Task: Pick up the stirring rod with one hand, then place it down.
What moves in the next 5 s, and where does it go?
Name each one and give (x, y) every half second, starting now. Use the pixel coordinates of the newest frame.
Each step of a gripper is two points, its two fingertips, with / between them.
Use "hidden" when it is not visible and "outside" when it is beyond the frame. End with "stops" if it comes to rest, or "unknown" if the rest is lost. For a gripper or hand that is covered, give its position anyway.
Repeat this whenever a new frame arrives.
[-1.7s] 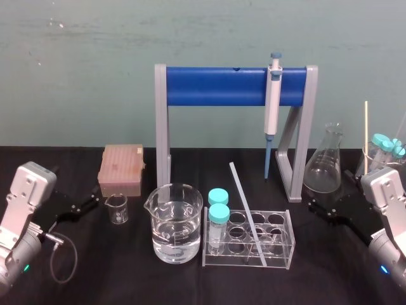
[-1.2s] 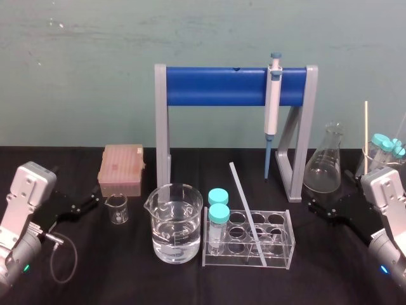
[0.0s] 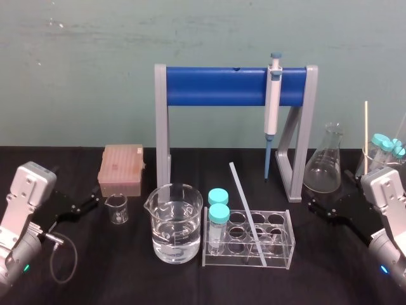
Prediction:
white stirring rod: (248, 214) (248, 214) (248, 214) (248, 214) (248, 214) (248, 214) (248, 214) (250, 213) (251, 213) (251, 201) (258, 177)
robot's right gripper: (308, 190)/(343, 173) (309, 190)/(343, 172) (296, 163)/(328, 152) (238, 156)/(267, 138) (220, 182)/(248, 162) (216, 183)/(244, 163) (217, 182)/(243, 164) (223, 177)/(237, 168) (231, 174)/(233, 172) (233, 163)/(235, 162) (245, 141)/(247, 138)

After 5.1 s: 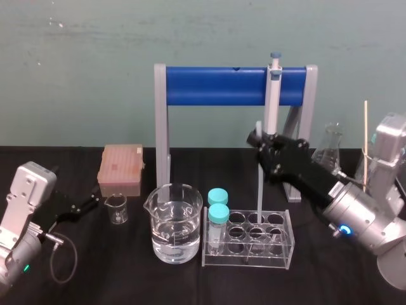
white stirring rod: (260, 172) (291, 100) (292, 101) (291, 102) (290, 104) (287, 108) (285, 112) (283, 116) (283, 118) (282, 119) (278, 128)
robot's right gripper: (250, 133)/(253, 130) (290, 54)/(293, 52) (292, 54)/(295, 52) (289, 58)/(292, 56) (287, 59)/(290, 57) (285, 63)/(288, 61) (282, 68)/(284, 66) (278, 74)/(281, 71) (278, 74)/(280, 72) (277, 76)/(280, 74) (272, 85)/(275, 83)

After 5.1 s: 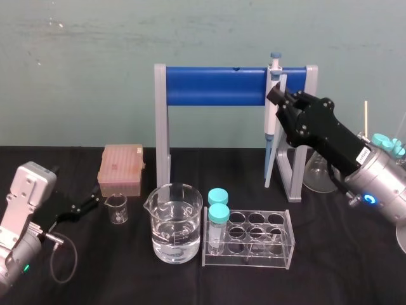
white stirring rod: (277, 131) (268, 156) (260, 179) (255, 191) (251, 203) (251, 207) (249, 211) (246, 215) stops
robot's right gripper: (270, 89)/(273, 87) (261, 116)/(263, 114) (250, 143)/(252, 141) (244, 153)/(246, 151) (238, 168)/(240, 166) (238, 174)/(240, 172) (236, 174)/(240, 169) (229, 177)/(244, 164) (293, 147)/(327, 140) (308, 170)/(343, 165) (307, 168)/(342, 163)

